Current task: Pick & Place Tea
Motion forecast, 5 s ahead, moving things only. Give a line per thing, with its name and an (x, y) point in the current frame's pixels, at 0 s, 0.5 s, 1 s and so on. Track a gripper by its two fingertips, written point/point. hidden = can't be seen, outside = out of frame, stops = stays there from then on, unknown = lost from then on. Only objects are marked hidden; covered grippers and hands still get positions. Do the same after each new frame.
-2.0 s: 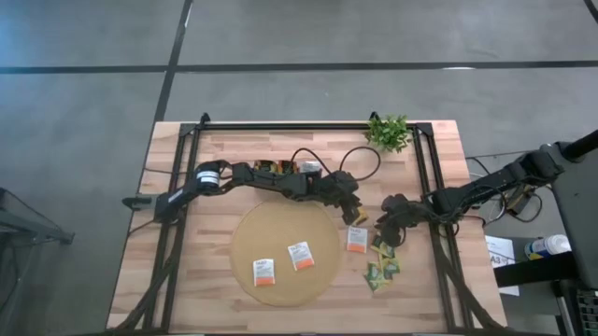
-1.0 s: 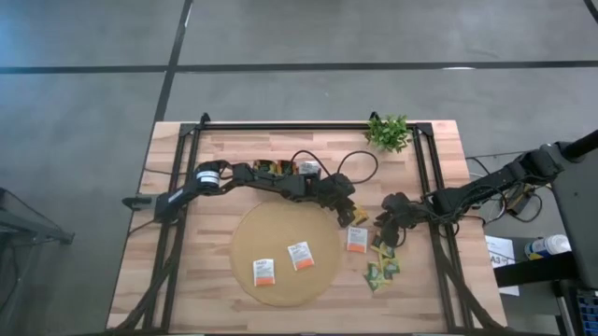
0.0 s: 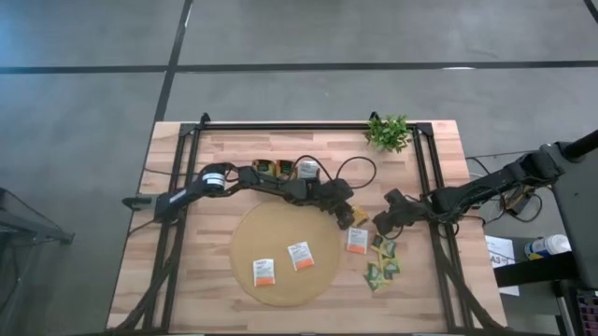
yellow-orange tea packet: (358, 217) (357, 219) (357, 222) (357, 224) (357, 225) (356, 221) (352, 195) (341, 179) (324, 184) (306, 190) (301, 192)
white and orange Tazo tea packet: (357, 241) (357, 243) (357, 246) (357, 248) (357, 249) (359, 254) stops
robot's left gripper: (350, 209)/(353, 213) (351, 215)/(354, 218) (351, 214)/(354, 217) (352, 217)/(355, 220) (354, 217)/(357, 220) (359, 202)/(362, 206) (316, 189)/(321, 191) (306, 181)/(308, 179) (298, 184)/(299, 181) (294, 180)/(296, 176) (293, 184)/(295, 181)
robot's right gripper: (373, 222)/(376, 220) (366, 223)/(371, 221) (362, 229)/(367, 227) (361, 222)/(363, 221) (360, 222)/(360, 222) (360, 221)/(360, 221) (356, 197)/(356, 197) (349, 177)/(349, 177) (328, 187)/(328, 187) (312, 194)/(312, 194) (306, 196)/(306, 196)

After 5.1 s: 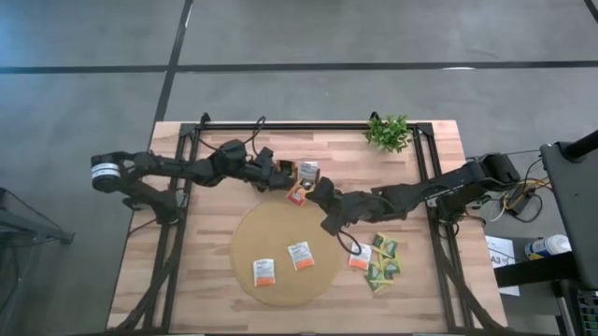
yellow-orange tea packet: (300, 192) (302, 190) (302, 189) (304, 185) (305, 186) (304, 189) (303, 189) (303, 188) (300, 185) (288, 176) (280, 174)
robot's left gripper: (294, 185)/(295, 182) (296, 194)/(297, 191) (297, 191)/(297, 191) (297, 189)/(297, 189) (300, 191)/(300, 191) (299, 194)/(300, 194) (298, 195)/(298, 196) (298, 194)/(298, 195) (285, 194)/(291, 198) (241, 185)/(249, 188) (233, 178)/(241, 179)
robot's right gripper: (306, 196)/(306, 196) (306, 191)/(306, 191) (307, 192)/(307, 192) (309, 193)/(308, 189) (323, 191)/(323, 183) (312, 192)/(311, 186) (308, 191)/(307, 186) (307, 184)/(307, 184) (309, 179)/(309, 179) (296, 175)/(296, 175) (289, 171)/(289, 171)

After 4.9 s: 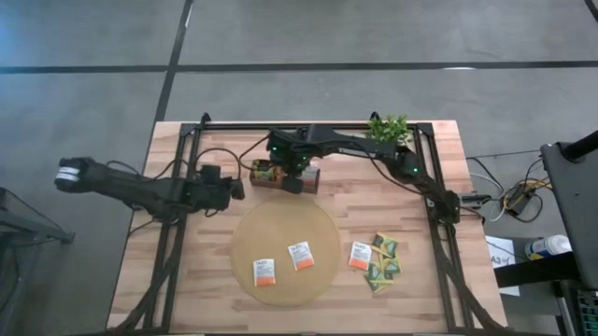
wooden tea organizer with packets: (285, 177) (285, 177) (290, 178) (294, 178) (298, 179) stops
robot's left gripper: (232, 178)/(240, 179) (235, 174)/(242, 174) (237, 169)/(244, 167) (248, 168)/(254, 167) (268, 177)/(274, 177) (266, 173)/(272, 174) (266, 178)/(272, 178) (273, 174)/(277, 176) (290, 178)/(296, 182) (290, 180)/(295, 183) (288, 183)/(294, 186)
robot's right gripper: (289, 171)/(289, 171) (292, 172)/(292, 172) (291, 173)/(291, 173) (296, 173)/(296, 173) (302, 171)/(302, 171) (309, 170)/(309, 170) (308, 173)/(308, 173) (310, 177)/(310, 177) (306, 178)/(306, 178) stops

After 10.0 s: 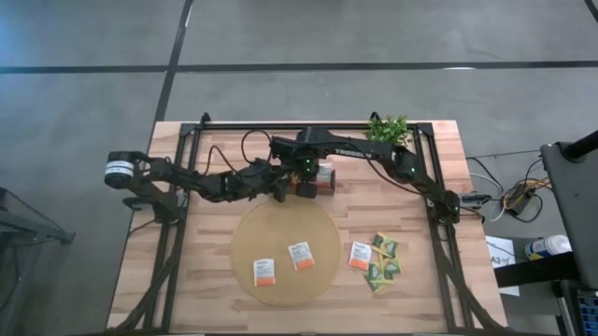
robot's left gripper: (285, 175)/(291, 180) (284, 176)/(290, 181) (288, 174)/(295, 178) (288, 169)/(295, 176) (289, 169)/(295, 179) (295, 174)/(296, 177) (296, 177)/(296, 178) (297, 180)/(298, 180) (298, 181)/(298, 182) (296, 175)/(297, 176) (295, 172)/(299, 179)

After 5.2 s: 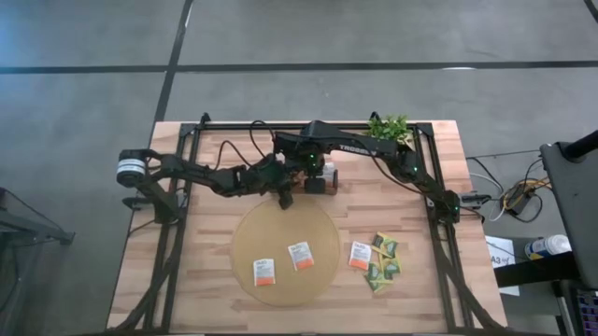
robot's left gripper: (297, 176)/(300, 182) (299, 178)/(299, 178) (297, 180)/(297, 180) (293, 179)/(293, 179) (292, 178)/(295, 182) (283, 176)/(286, 181) (267, 178)/(270, 183) (257, 170)/(261, 175) (257, 170)/(261, 175) (255, 179)/(258, 184) (255, 194)/(258, 200)
robot's right gripper: (312, 177)/(312, 177) (311, 177)/(311, 177) (305, 179)/(305, 179) (304, 180)/(304, 179) (307, 179)/(307, 179) (303, 180)/(303, 180) (304, 176)/(304, 176) (304, 179)/(304, 179) (305, 180)/(306, 174) (308, 177)/(308, 170) (339, 204)/(342, 198)

